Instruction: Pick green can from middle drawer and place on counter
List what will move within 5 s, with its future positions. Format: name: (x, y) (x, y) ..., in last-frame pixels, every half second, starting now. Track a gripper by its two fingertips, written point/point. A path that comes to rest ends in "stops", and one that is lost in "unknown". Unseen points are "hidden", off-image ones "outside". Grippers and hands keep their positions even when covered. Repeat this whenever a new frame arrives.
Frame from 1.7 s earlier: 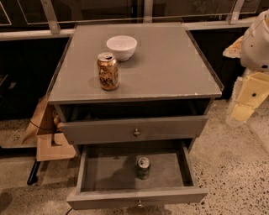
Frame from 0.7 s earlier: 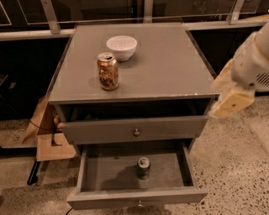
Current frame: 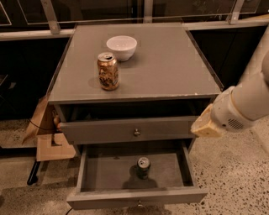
robot gripper with yellow fingers: (192, 131)/(192, 127) (190, 131)/(191, 126) (193, 142)/(195, 135) (194, 159)/(196, 151) (186, 177)/(187, 173) (186, 176)/(187, 172) (181, 176)/(181, 173) (172, 178)/(174, 171) (164, 183)/(169, 166) (155, 189)/(164, 162) (150, 189)/(158, 160)

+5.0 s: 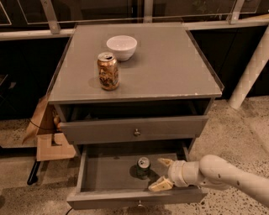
green soda can: (143, 168) (143, 168) (143, 168) (143, 168) (143, 168) (143, 168) (142, 168) (141, 169) (142, 167) (148, 166) (154, 157)
robot gripper with yellow fingers: (150, 189)/(158, 160) (147, 184)/(157, 157) (145, 181)/(155, 155) (142, 181)/(152, 155) (138, 184)/(148, 158) (136, 183)/(145, 157) (135, 179)/(143, 158) (135, 175)/(142, 159) (137, 173)/(144, 157) (141, 171)/(149, 155) (146, 163)/(155, 146)

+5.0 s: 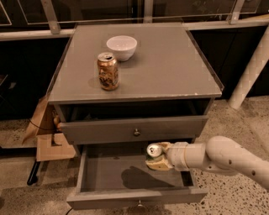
green soda can: (154, 157) (153, 155) (152, 143) (152, 126) (153, 107) (155, 88) (155, 76) (156, 70) stops
robot gripper with yellow fingers: (146, 163)/(155, 146) (145, 160)/(154, 144) (143, 148)/(153, 131) (140, 131)/(153, 113) (142, 112)/(155, 94) (144, 91)/(157, 75) (144, 78)/(157, 64) (144, 71)/(157, 59) stops

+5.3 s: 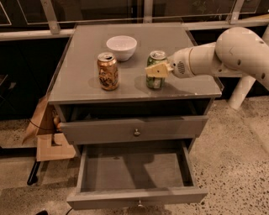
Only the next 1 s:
robot gripper with yellow fingers: (145, 70)/(157, 60) (142, 75)/(158, 60) (140, 81)/(159, 60)

